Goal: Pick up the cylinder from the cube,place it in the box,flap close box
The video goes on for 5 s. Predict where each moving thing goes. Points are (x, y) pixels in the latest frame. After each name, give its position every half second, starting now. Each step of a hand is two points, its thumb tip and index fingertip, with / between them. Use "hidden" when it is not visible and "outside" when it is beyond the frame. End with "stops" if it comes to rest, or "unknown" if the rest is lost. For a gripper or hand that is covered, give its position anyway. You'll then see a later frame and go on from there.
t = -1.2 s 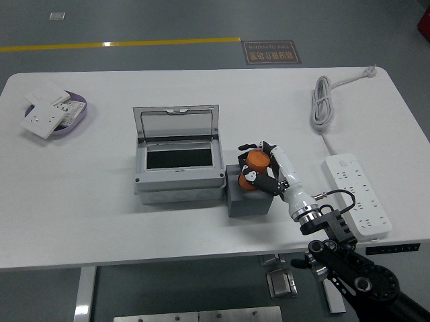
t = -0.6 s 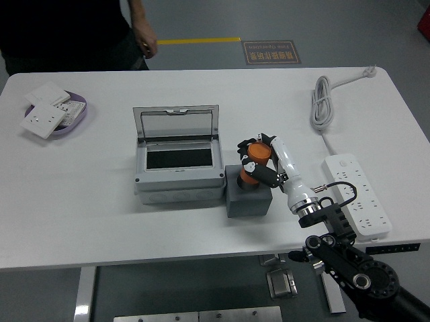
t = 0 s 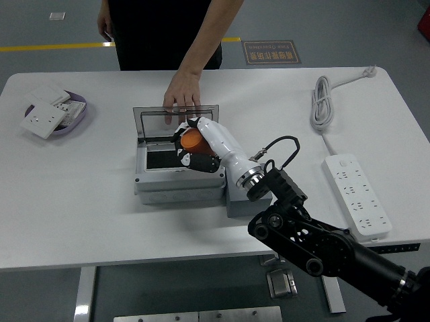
orange cylinder: (198, 144) (178, 150) (183, 154) (186, 156) (180, 157) (177, 158) stops
transparent hinged box lid: (177, 122) (177, 122) (177, 122) (177, 122) (177, 122) (177, 122) (177, 122) (177, 123) (177, 131) (177, 137) (177, 148)
white and black robot hand: (180, 152)/(173, 140) (161, 160)/(153, 149) (168, 164)/(160, 152) (171, 166)/(163, 151) (152, 159)/(147, 136) (146, 134)/(145, 110) (176, 109)/(177, 87) (189, 127)/(189, 105) (187, 143)/(185, 121) (185, 157)/(180, 134) (186, 164)/(178, 141)
human hand on the right: (165, 109)/(168, 124) (169, 111)/(171, 127) (169, 107)/(171, 131) stops
human hand on the left: (110, 35)/(110, 42) (109, 40)/(107, 46) (106, 47)/(103, 54) (107, 47)/(105, 53) (105, 43)/(104, 49) (97, 36)/(98, 42) (87, 34)/(89, 40) (79, 42)/(81, 49) (74, 45)/(77, 53) (70, 44)/(74, 51) (58, 37)/(61, 44)

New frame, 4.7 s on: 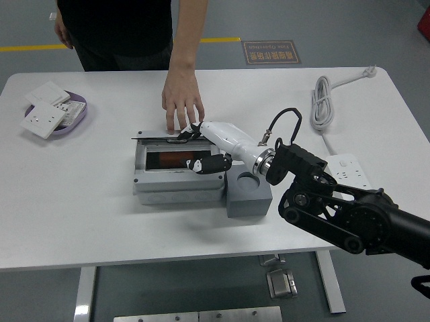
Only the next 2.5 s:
transparent hinged box lid: (177, 139) (177, 154) stops
white and black robot hand: (185, 162)/(178, 138) (186, 166)/(179, 144) (224, 129)/(224, 109) (294, 96)/(299, 79) (343, 76)/(350, 63) (359, 69)/(367, 56)
human hand on the right: (164, 109)/(171, 134) (163, 111)/(171, 134) (9, 72)/(19, 80) outside outside outside
human hand on the left: (69, 42)/(72, 49) (51, 34)/(54, 41) outside outside outside outside

